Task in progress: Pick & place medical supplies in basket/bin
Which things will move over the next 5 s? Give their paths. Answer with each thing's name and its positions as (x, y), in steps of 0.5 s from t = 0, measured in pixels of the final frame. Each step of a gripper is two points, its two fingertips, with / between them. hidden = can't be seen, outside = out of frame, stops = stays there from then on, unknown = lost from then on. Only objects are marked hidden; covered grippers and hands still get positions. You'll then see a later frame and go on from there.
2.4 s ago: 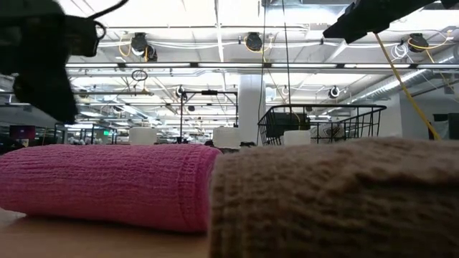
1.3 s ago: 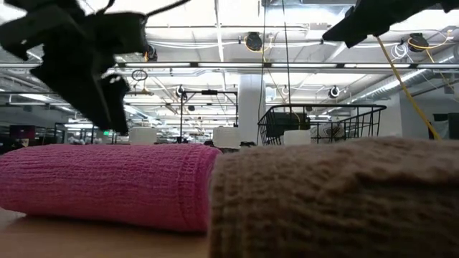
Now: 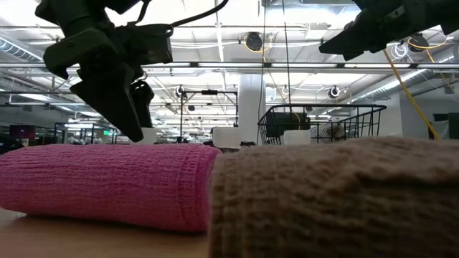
white gauze packet: (143, 148) (145, 148) (158, 112) (161, 98) (153, 115) (145, 132) hidden hidden hidden hidden hidden
robot's left gripper: (154, 143)/(141, 141) (152, 143)/(144, 141) (171, 103)/(172, 95) (155, 67)/(161, 62) (136, 89)/(144, 88) (142, 122)/(150, 121) (144, 141)/(152, 141) (142, 148)/(150, 148) (138, 148)/(152, 148) (139, 117)/(154, 114) (145, 92)/(159, 85)
robot's right gripper: (322, 47)/(322, 47) (322, 47)/(322, 47) (322, 47)/(322, 47) (322, 47)/(322, 47) (322, 47)/(322, 47) (322, 47)/(322, 47) (322, 47)/(322, 47) (322, 48)/(322, 48) (322, 48)/(322, 48) (322, 48)/(322, 48) (316, 53)/(314, 54)

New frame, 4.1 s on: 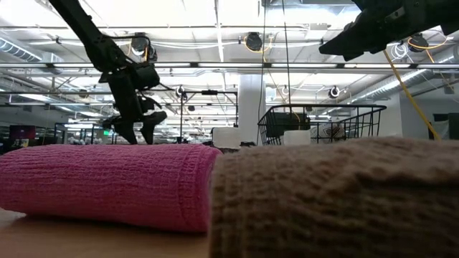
white gauze packet: (297, 151) (297, 151) (297, 151) (297, 151) (297, 151) (297, 151) (288, 145) (275, 105) (270, 110) stops
robot's left gripper: (138, 146)/(153, 146) (140, 109)/(155, 104) (146, 92)/(159, 85) (150, 92)/(163, 85) (152, 91)/(165, 84) (151, 91)/(165, 84) (151, 91)/(165, 84) (172, 80)/(182, 67) (222, 72)/(225, 59) (266, 90)/(270, 82) (268, 103)/(275, 95)
robot's right gripper: (322, 48)/(322, 48) (322, 48)/(322, 48) (316, 57)/(312, 61) (325, 128)/(309, 135) (313, 161)/(299, 163) (299, 168)/(288, 167) (286, 155)/(280, 155) (272, 111)/(270, 114) (267, 115)/(266, 118) stops

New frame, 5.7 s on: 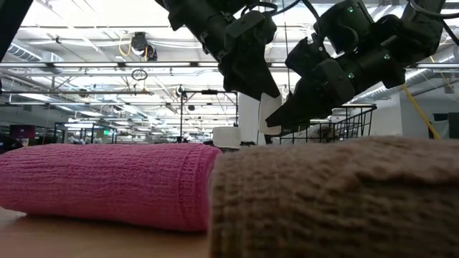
white gauze packet: (270, 113) (270, 113) (246, 87) (221, 62) (193, 80) (162, 108) (132, 136) hidden hidden hidden hidden
robot's left gripper: (271, 103)/(276, 96) (270, 105)/(276, 96) (270, 101)/(275, 96) (230, 52)/(234, 48) (165, 76)/(171, 74) (135, 116)/(143, 114) (124, 137)/(133, 135) (128, 147)/(137, 146) (127, 147)/(138, 145) (126, 147)/(140, 145) (134, 140)/(151, 137)
robot's right gripper: (268, 117)/(267, 120) (268, 116)/(266, 120) (268, 116)/(267, 120) (269, 115)/(267, 120) (288, 71)/(282, 83) (301, 59)/(294, 71) (299, 61)/(294, 72) (299, 62)/(294, 73) stops

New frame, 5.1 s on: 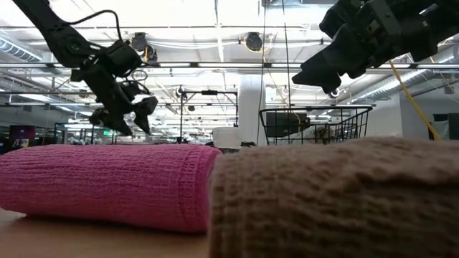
robot's left gripper: (134, 135)/(150, 132) (141, 100)/(154, 92) (153, 86)/(163, 73) (160, 90)/(169, 76) (171, 84)/(178, 68) (186, 85)/(192, 68) (190, 46)/(189, 26) (191, 54)/(192, 34) stops
robot's right gripper: (300, 65)/(295, 76) (302, 68)/(296, 78) (301, 67)/(296, 78) (301, 67)/(296, 78) (301, 67)/(296, 78) (299, 74)/(293, 85) (302, 121)/(295, 128) (289, 147)/(281, 150) (265, 156)/(256, 158) (250, 146)/(243, 148) (233, 170)/(229, 166)

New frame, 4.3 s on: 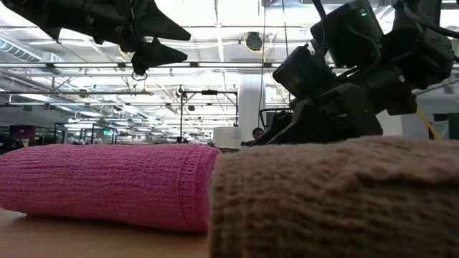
robot's left gripper: (190, 57)/(191, 37) (190, 56)/(192, 35) (190, 58)/(191, 36) (190, 57)/(192, 36) (193, 70)/(194, 44) (218, 101)/(215, 87) (221, 141)/(219, 137) (228, 137)/(229, 129) (230, 122)/(232, 113) (227, 141)/(226, 138) (228, 141)/(226, 138)
robot's right gripper: (253, 147)/(246, 149) (243, 160)/(236, 158) (233, 170)/(229, 166) (231, 168)/(229, 166) (229, 168)/(229, 167) (229, 170)/(229, 169) stops

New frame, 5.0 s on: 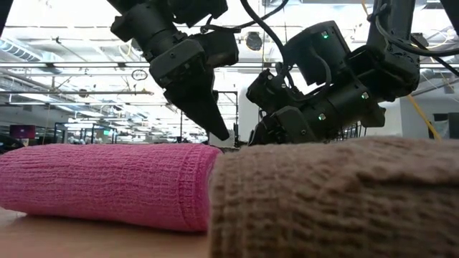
white gauze packet: (222, 151) (222, 151) (222, 151) (222, 151) (220, 128) (196, 114) (159, 117) (128, 122) (123, 137) (125, 148) hidden
robot's left gripper: (228, 141)/(226, 138) (227, 141)/(226, 139) (225, 142)/(224, 140) (225, 142)/(225, 140) (230, 116)/(230, 113) (190, 79)/(190, 77) (154, 92)/(158, 92) (125, 114)/(132, 114) (124, 130)/(131, 131) (126, 144)/(134, 144) (127, 146)/(135, 146)

